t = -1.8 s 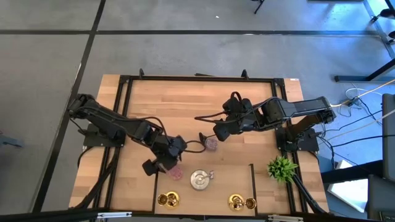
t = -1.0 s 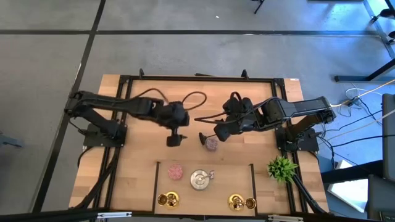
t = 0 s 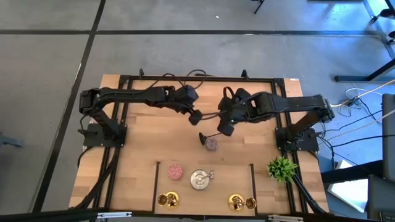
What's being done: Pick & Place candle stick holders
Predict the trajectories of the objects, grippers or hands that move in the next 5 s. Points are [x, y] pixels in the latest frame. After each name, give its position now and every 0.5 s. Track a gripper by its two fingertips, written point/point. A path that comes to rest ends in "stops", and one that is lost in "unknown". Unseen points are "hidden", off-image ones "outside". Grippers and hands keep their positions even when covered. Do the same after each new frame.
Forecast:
black candlestick holder: [214, 136] [214, 136] [214, 136] [214, 136] [214, 136] [213, 130] [211, 122] [209, 115] [201, 81] [188, 84] [186, 115]
robot's left gripper: [194, 107]/[202, 116] [200, 122]/[206, 134] [206, 122]/[212, 133] [209, 124]/[214, 131] [212, 130]/[217, 137] [206, 132]/[210, 140] [205, 132]/[207, 136] [207, 119]/[207, 119] [202, 86]/[202, 86] [195, 88]/[195, 88] [194, 120]/[194, 120]
robot's right gripper: [220, 116]/[227, 105] [218, 110]/[225, 99] [211, 115]/[215, 104] [211, 117]/[215, 106] [214, 119]/[218, 107] [215, 119]/[218, 107] [214, 120]/[218, 109] [214, 120]/[218, 109] [210, 116]/[214, 105] [211, 93]/[214, 83] [196, 120]/[195, 108]

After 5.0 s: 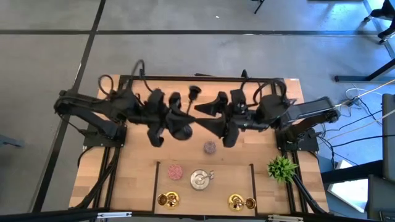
black candlestick holder: [186, 115] [188, 120] [189, 126] [190, 131] [216, 163] hidden hidden hidden hidden hidden hidden
robot's left gripper: [194, 120]/[194, 120] [200, 130]/[200, 130] [200, 133]/[200, 133] [194, 133]/[192, 137] [178, 115]/[178, 118] [176, 121]/[176, 124] [158, 124]/[160, 126] [153, 146]/[154, 148] [150, 167]/[150, 167] [149, 170]/[149, 170] [150, 167]/[150, 167]
robot's right gripper: [196, 120]/[195, 108] [192, 126]/[192, 115] [192, 122]/[192, 121] [193, 128]/[193, 128] [217, 148]/[217, 148] [263, 207]/[263, 207] outside outside outside outside outside

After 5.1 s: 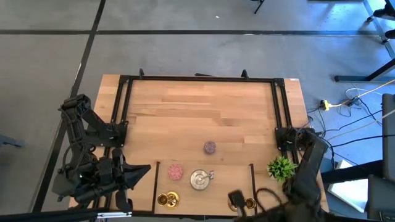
black candlestick holder: hidden [218, 212] [206, 197] [201, 204] [208, 194] [213, 184] [212, 188] [212, 194] [214, 197] stops
robot's left gripper: [150, 166]/[150, 166] [150, 162]/[150, 162] [146, 139]/[146, 139] [141, 131]/[141, 131] [142, 127]/[142, 127] [150, 111]/[150, 111] [150, 108]/[150, 108] [151, 104]/[151, 104] stops
robot's right gripper: outside outside/[222, 221] [213, 196]/[212, 196] [201, 205]/[201, 204] [208, 192]/[208, 192] [213, 180]/[213, 179] [214, 185]/[214, 185] [212, 192]/[212, 192] [214, 193]/[213, 193] [213, 195]/[213, 195] [213, 197]/[212, 197]

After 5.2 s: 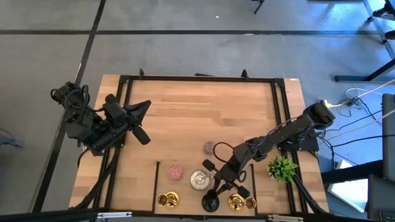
robot's right gripper: [210, 199]/[210, 199] [209, 200]/[209, 200] [208, 200]/[208, 200] [209, 201]/[208, 200] [207, 199]/[205, 198] [207, 201]/[204, 198] [208, 202]/[202, 195] stops

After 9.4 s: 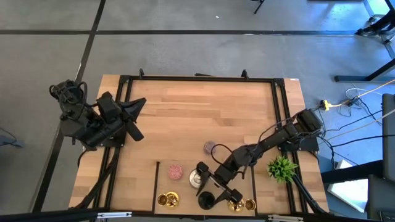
robot's left gripper: [146, 99]/[146, 99] [145, 98]/[145, 98] [145, 98]/[145, 98] [145, 96]/[145, 96] [143, 90]/[144, 91] [163, 95]/[163, 95] [174, 110]/[174, 110] [164, 140]/[164, 140] [180, 129]/[180, 129] [186, 125]/[186, 125] [186, 125]/[186, 125]
robot's right gripper: [208, 207]/[196, 195] [209, 207]/[197, 196] [215, 205]/[202, 194] [221, 191]/[209, 180] [225, 150]/[214, 139] [213, 123]/[210, 121] [213, 144]/[213, 144] [217, 151]/[217, 151] [223, 148]/[223, 148] [226, 141]/[226, 140] [220, 141]/[220, 131]

